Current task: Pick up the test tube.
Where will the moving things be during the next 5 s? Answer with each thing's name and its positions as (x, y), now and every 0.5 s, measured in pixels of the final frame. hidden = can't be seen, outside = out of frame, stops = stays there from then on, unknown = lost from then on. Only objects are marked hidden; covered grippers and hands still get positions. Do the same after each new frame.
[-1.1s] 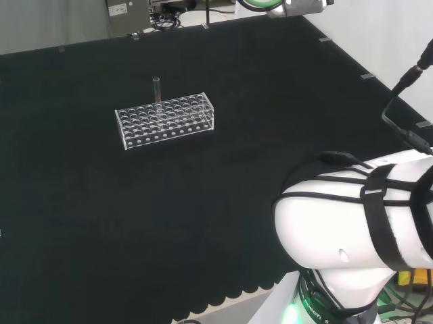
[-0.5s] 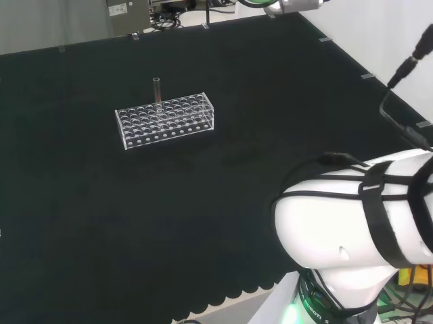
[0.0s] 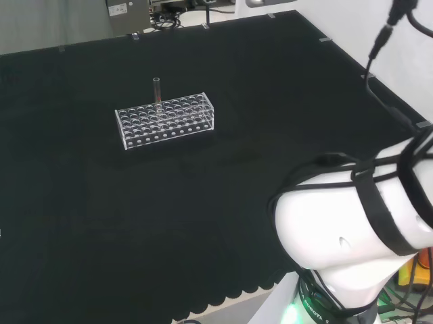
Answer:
robot's hand: outside outside (168, 10) (159, 35) (152, 55) (149, 65) (151, 76) (154, 84) (154, 86) (153, 89) (147, 91)

